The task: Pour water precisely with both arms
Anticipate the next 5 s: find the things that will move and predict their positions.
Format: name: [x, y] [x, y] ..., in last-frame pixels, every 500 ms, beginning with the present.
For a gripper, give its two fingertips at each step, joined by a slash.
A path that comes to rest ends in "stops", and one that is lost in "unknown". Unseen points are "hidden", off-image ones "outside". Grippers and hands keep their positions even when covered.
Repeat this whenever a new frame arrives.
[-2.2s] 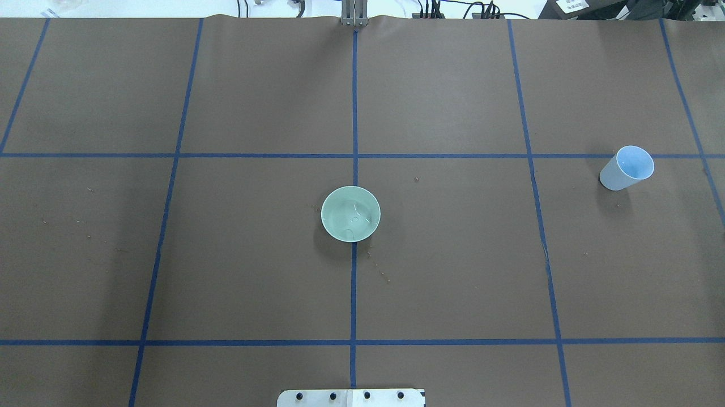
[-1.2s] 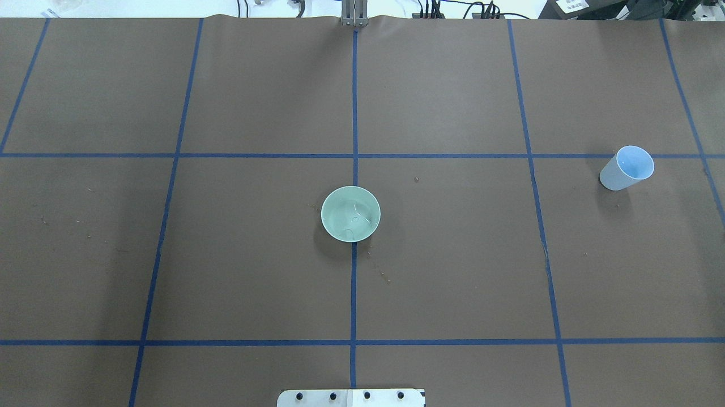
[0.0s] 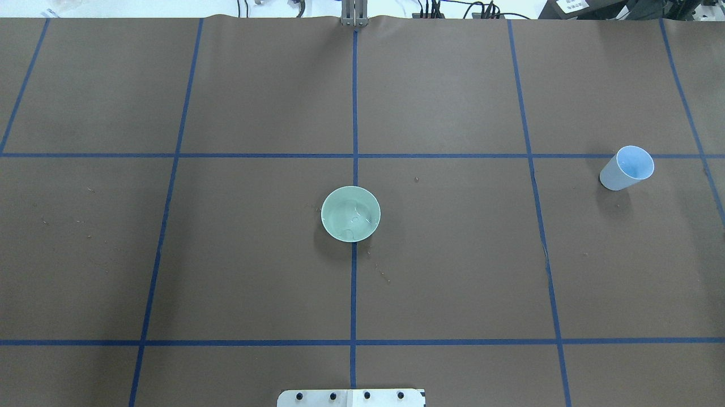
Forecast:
pale green bowl: [350, 214] [350, 214] [350, 214] [350, 214] [350, 214] [350, 214] [350, 214] [350, 214] [351, 217] [353, 215] [311, 204]
robot's left gripper: outside outside outside/[5, 104] [118, 138]/[156, 146] [206, 175]/[248, 179] [270, 208]/[314, 209] [291, 209]/[334, 209] [299, 218]/[338, 219] [312, 223]/[334, 224] [328, 221]/[330, 221] [314, 200]/[315, 200]

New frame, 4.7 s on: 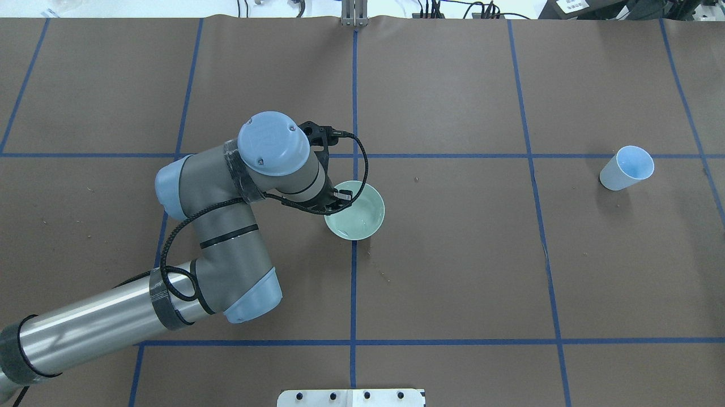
pale green bowl: [355, 210] [275, 199] [195, 187] [116, 177] [92, 191] [69, 205] [59, 212] stops
robot's left gripper: [327, 212]/[328, 212] [285, 192]/[286, 192] [187, 190]/[189, 190] [91, 182]/[92, 182] [46, 204]/[47, 203] [36, 215]/[37, 215] [33, 219]/[35, 218] [17, 217]/[43, 212] outside/[12, 182] outside outside

